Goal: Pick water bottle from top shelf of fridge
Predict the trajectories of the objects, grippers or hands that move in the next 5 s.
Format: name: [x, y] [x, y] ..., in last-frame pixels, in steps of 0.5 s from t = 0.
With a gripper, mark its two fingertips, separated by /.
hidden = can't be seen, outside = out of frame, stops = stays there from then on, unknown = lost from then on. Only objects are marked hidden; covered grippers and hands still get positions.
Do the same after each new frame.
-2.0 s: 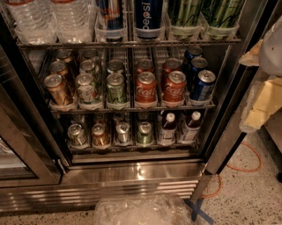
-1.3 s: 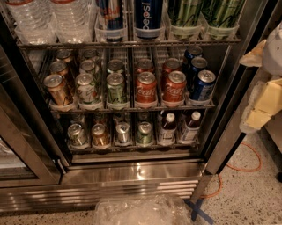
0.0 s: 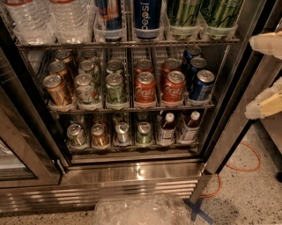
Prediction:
robot gripper with yellow fingers: [247, 114]/[251, 41] [237, 106]/[241, 33] [220, 101]/[228, 29] [190, 91]/[210, 24] [158, 86]/[193, 24] [140, 84]/[176, 24] [131, 87]/[166, 27] [115, 91]/[155, 33] [100, 95]/[145, 39] [89, 93]/[138, 38] [78, 91]/[131, 37]

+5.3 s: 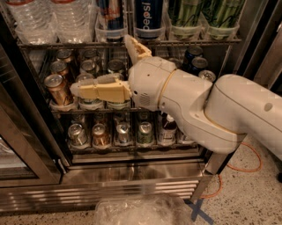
robot gripper with yellow fingers: [71, 89]/[126, 36] [68, 87]/[125, 41] [65, 79]/[127, 39] [62, 72]/[129, 34] [60, 71]/[127, 31] [54, 69]/[121, 28] [51, 67]/[117, 27] [41, 63]/[110, 21] [33, 58]/[104, 18] [30, 56]/[100, 18] [40, 48]/[91, 21]

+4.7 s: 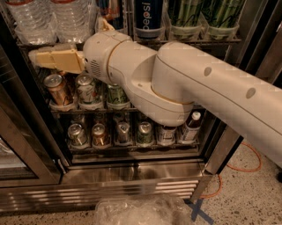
robot gripper with yellow fingers: [30, 56]/[100, 18] [45, 44]/[86, 23] [47, 42]/[82, 24] [42, 44]/[85, 22] [38, 46]/[88, 20] [39, 42]/[87, 16] [40, 38]/[85, 12] [37, 24]/[82, 2] [42, 20]/[82, 2] [48, 16]/[82, 2] [50, 14]/[82, 2]

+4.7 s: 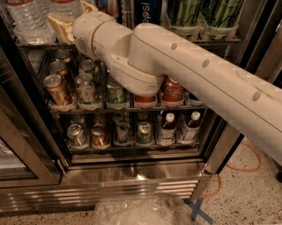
clear plastic water bottle: [67, 14] [68, 13] [68, 13] [68, 12] [67, 11] [67, 10] [65, 7] [64, 6] [63, 5] [62, 5] [60, 4]
robot gripper with yellow fingers: [49, 15]/[82, 2] [50, 14]/[82, 1] [51, 13]/[82, 1] [52, 12]/[82, 0] [52, 11]/[83, 0] [52, 10]/[83, 0] [49, 8]/[82, 0] [47, 7]/[81, 0] [46, 5]/[81, 0] [44, 4]/[81, 0] [41, 4]/[80, 0]

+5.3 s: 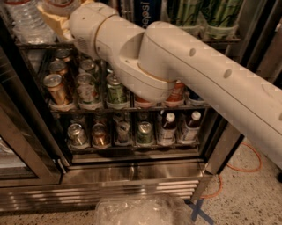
clear plastic water bottle: [58, 3] [53, 8] [48, 11] [43, 17] [30, 30] [33, 37] [37, 44] [54, 66] [52, 68] [70, 92] [69, 93]
robot gripper with yellow fingers: [38, 5]/[79, 0] [32, 18]/[71, 1] [28, 23]/[67, 2] [25, 33]/[64, 12] [14, 56]/[52, 33] [17, 64]/[55, 42] [21, 72]/[58, 50] [38, 87]/[73, 68] [36, 89]/[71, 70] [53, 108]/[86, 91] [53, 110]/[86, 92]

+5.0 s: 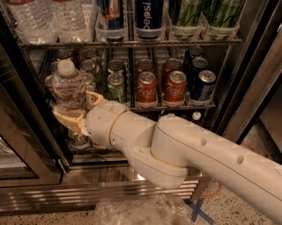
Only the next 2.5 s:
clear plastic water bottle: [69, 93] [69, 98] [70, 100] [71, 104] [72, 108] [73, 110]
robot gripper with yellow fingers: [53, 110]/[86, 92] [53, 116]/[85, 98] [54, 117]/[85, 99] [55, 120]/[87, 102] [56, 125]/[87, 107] [57, 128]/[89, 109]

